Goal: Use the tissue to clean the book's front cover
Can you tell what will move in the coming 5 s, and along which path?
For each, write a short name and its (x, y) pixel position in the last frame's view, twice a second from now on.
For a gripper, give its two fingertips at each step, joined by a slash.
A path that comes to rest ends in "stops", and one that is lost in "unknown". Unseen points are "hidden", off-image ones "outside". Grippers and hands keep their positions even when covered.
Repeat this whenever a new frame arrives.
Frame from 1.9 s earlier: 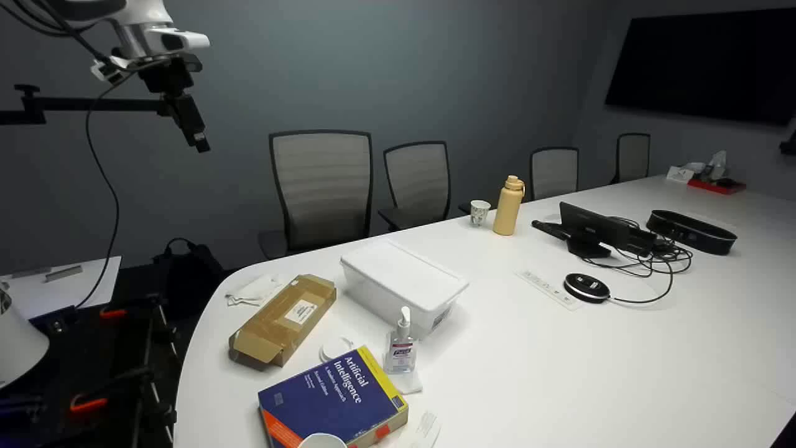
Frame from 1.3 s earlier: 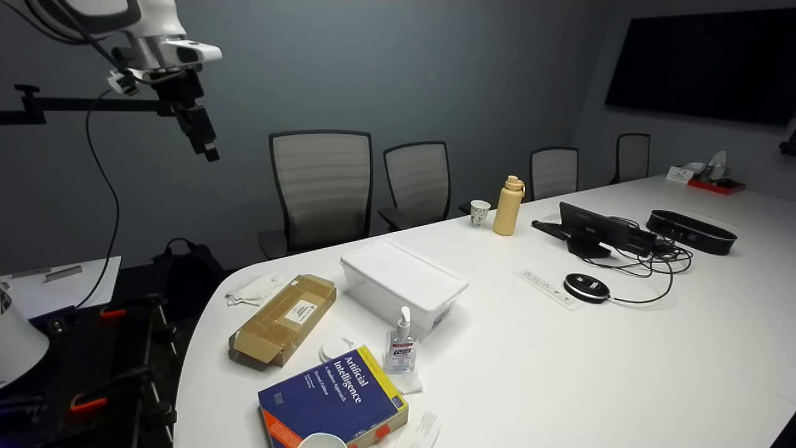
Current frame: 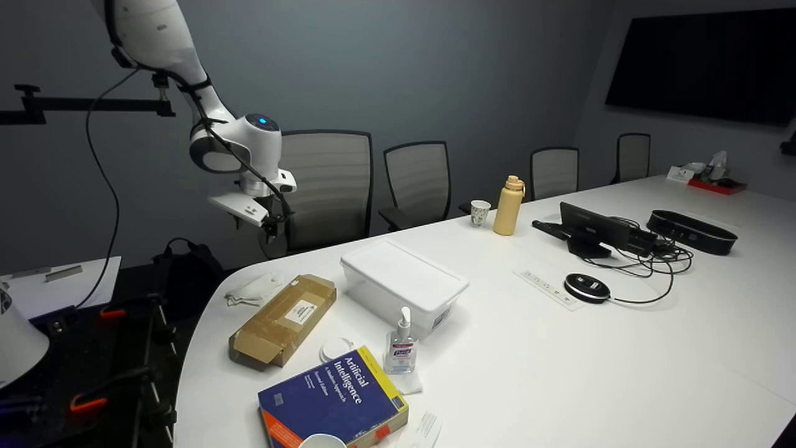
gripper: (269, 241)/(242, 229) (264, 264)/(237, 251) (259, 275)/(233, 261) (254, 284)/(228, 271) (251, 286)/(225, 274) (254, 291)/(229, 279) (262, 295)/(238, 285) (261, 297)/(247, 290) (254, 293)/(252, 292) (255, 284)/(255, 284) (256, 281)/(256, 281)

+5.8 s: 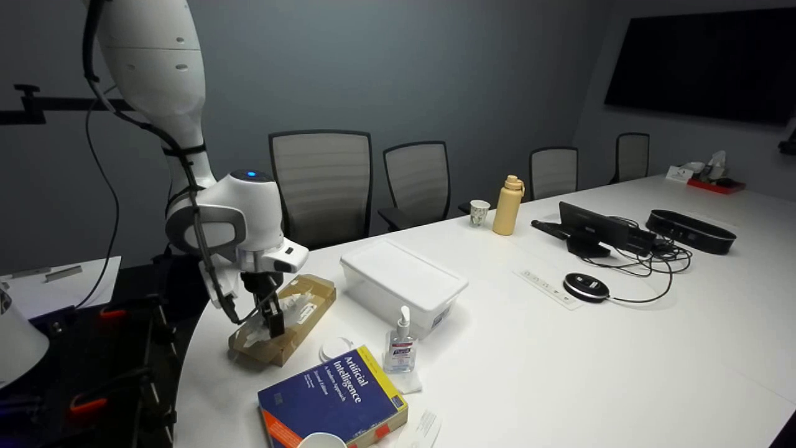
white tissue: (276, 319) (281, 359) (275, 397) (288, 426) (309, 411) (331, 397) (342, 379) (329, 364) (304, 373) (275, 397) (277, 411)
gripper: (271, 329)/(271, 329) (273, 373)/(273, 373) (260, 418)/(260, 418) outside (308, 440)/(308, 440) (331, 420)/(331, 420) (338, 394)/(338, 394) (326, 375)/(326, 375) (292, 386)/(292, 386) (265, 409)/(265, 409) (264, 428)/(264, 428)

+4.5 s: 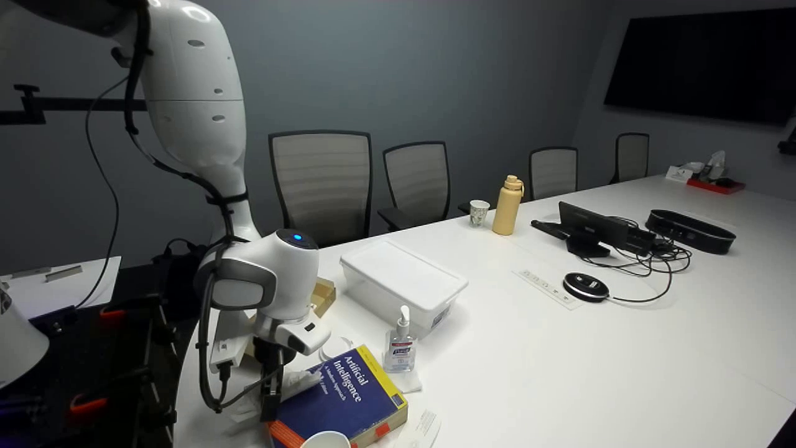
white tissue: (275, 396) (277, 411) (284, 411) (298, 417) (330, 412) (350, 402) (355, 389) (351, 382) (350, 392) (342, 392) (335, 392)
gripper: (266, 408)/(266, 408) (263, 428)/(263, 428) (270, 428)/(270, 428) (286, 436)/(286, 436) (317, 434)/(317, 434) (341, 425)/(341, 425) (350, 405)/(350, 405) (346, 395)/(346, 395) (340, 412)/(340, 412) (329, 427)/(329, 427) (324, 412)/(324, 412)

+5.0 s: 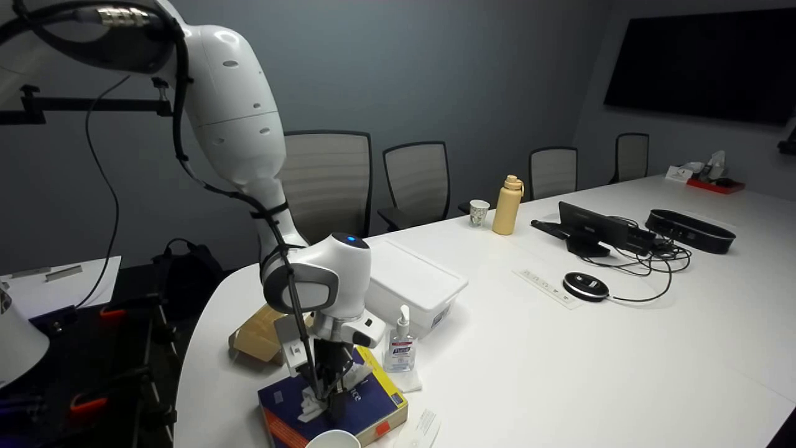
white tissue: (335, 392) (314, 373) (297, 388) (287, 407) (297, 385) (306, 363) (313, 327) (315, 296) (323, 302) (334, 314) (340, 324)
gripper: (324, 412)/(324, 412) (304, 387)/(304, 387) (284, 403)/(284, 403) (272, 430)/(272, 430) (279, 443)/(279, 443) (291, 403)/(291, 403) (310, 338)/(310, 338) (313, 307)/(313, 307) (320, 316)/(320, 316) (332, 320)/(332, 320) (344, 320)/(330, 315)

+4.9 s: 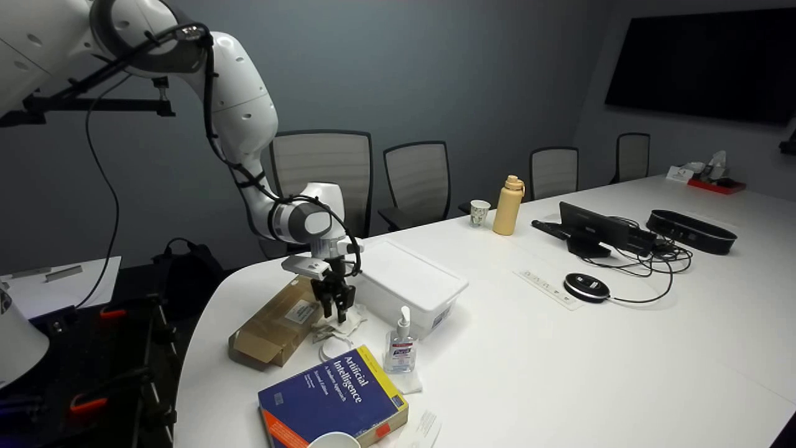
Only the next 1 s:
gripper: (343, 321)/(330, 316) (340, 305)/(317, 297) (299, 292)/(275, 281)

